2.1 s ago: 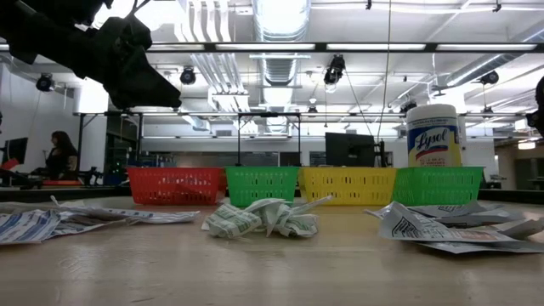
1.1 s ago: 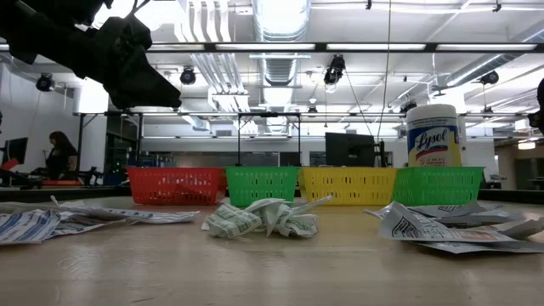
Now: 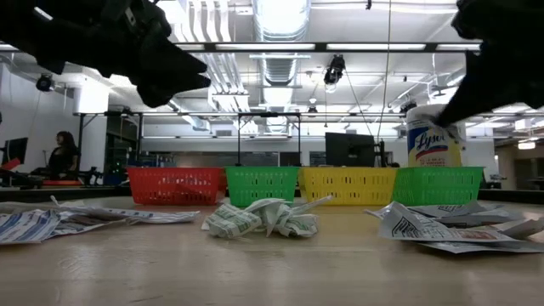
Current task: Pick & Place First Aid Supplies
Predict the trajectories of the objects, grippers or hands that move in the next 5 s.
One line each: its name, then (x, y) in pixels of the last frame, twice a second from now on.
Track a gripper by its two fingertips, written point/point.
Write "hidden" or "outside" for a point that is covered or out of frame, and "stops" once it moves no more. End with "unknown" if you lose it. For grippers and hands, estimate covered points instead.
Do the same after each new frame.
small white and blue packet: (440, 128) (377, 75) (346, 51) (317, 51) (311, 47) (309, 48) (307, 49) (305, 51) (303, 54) stops
robot's left gripper: (211, 81)/(209, 69) (242, 62)/(238, 47) (276, 61)/(274, 47) (296, 62)/(297, 49) (295, 63)/(297, 50) (295, 65)/(297, 51) (294, 67)/(296, 53) (295, 61)/(297, 47) (293, 64)/(297, 51) (294, 64)/(294, 63) (294, 64)/(294, 63)
robot's right gripper: (440, 122)/(440, 122) (373, 68)/(373, 68) (352, 42)/(352, 42) (324, 48)/(324, 48) (318, 44)/(319, 44) (309, 47)/(309, 47) (313, 41)/(313, 41) (312, 41)/(313, 41) stops

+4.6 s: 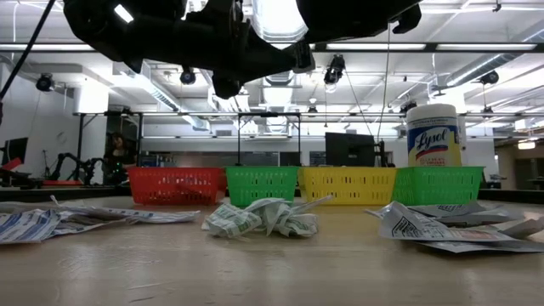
small white and blue packet: (300, 55) (299, 56) (267, 78) (214, 115) (194, 137) (184, 156) (178, 167) (177, 190) stops
robot's left gripper: (294, 64)/(294, 63) (294, 63)/(294, 63) (266, 81)/(266, 81) (202, 115)/(202, 115) (186, 148)/(186, 148) (176, 156)/(176, 156) (173, 158)/(176, 156) (180, 129)/(189, 123) (196, 50)/(196, 39) (188, 39)/(184, 27) (179, 47)/(174, 35)
robot's right gripper: (308, 40)/(308, 40) (308, 41)/(308, 41) (313, 34)/(313, 34) (345, 17)/(345, 17) (390, 4)/(390, 4) outside (408, 5)/(408, 5) (416, 11)/(416, 11) (537, 33)/(537, 33) outside outside

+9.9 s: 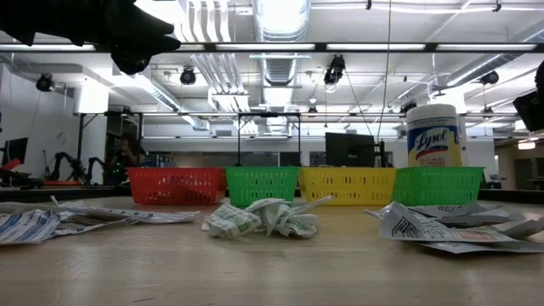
flat white packet: hidden hidden (463, 146) (371, 79) (339, 51) (328, 45) (293, 54) (238, 207) stops
robot's left gripper: (178, 44)/(173, 31) (179, 44)/(174, 31) (197, 40)/(191, 25) (218, 37)/(213, 22) (236, 43)/(232, 28) (268, 37)/(267, 24) (278, 45)/(280, 34) (277, 51)/(280, 41) (276, 59)/(279, 49) (252, 121)/(251, 114) (246, 142)/(242, 141)
robot's right gripper: outside outside (464, 149)/(464, 149) (373, 82)/(373, 82) (348, 60)/(348, 60) (336, 52)/(336, 52) (311, 45)/(311, 45) (294, 38)/(294, 37) (303, 39)/(303, 39) (339, 24)/(339, 24) (376, 14)/(376, 14)

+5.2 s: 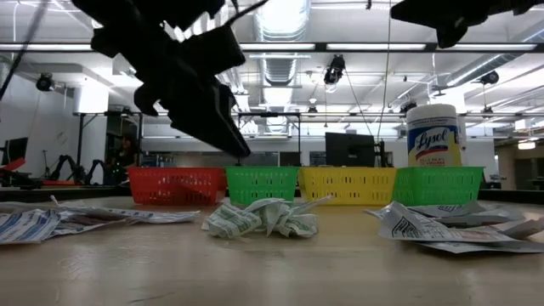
flat white packet: (238, 207) (238, 207) (238, 207) (238, 207) (238, 207) (240, 207) (251, 183) (234, 130) (205, 128) (189, 167) (189, 180)
robot's left gripper: (248, 153)/(244, 155) (248, 188)/(240, 194) (248, 193)/(241, 202) (254, 197)/(246, 203) (249, 203)/(240, 209) (247, 218)/(243, 221) (251, 199)/(251, 199) (224, 118)/(224, 118) (204, 122)/(204, 122) (186, 165)/(186, 165) (185, 176)/(185, 176)
robot's right gripper: (390, 15)/(390, 15) (403, 26)/(401, 30) (403, 26)/(400, 32) (402, 27)/(401, 32) (402, 27)/(401, 32) (402, 28)/(401, 32) stops

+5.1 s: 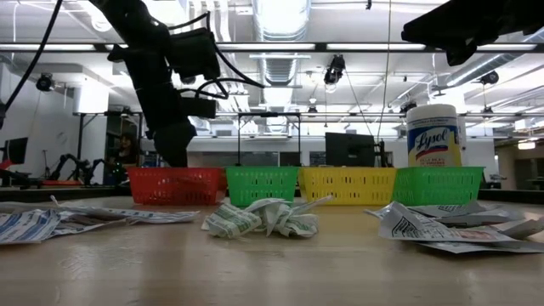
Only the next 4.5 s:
robot's left gripper: (185, 176)/(185, 176) (185, 168)/(188, 172) (181, 122)/(184, 120) (181, 73)/(178, 64) (159, 85)/(154, 74) (154, 92)/(148, 83) (155, 87)/(149, 78) stops
robot's right gripper: (403, 32)/(401, 36) (403, 32)/(401, 36) (403, 32)/(401, 37) (421, 12)/(416, 17) outside outside outside outside outside outside

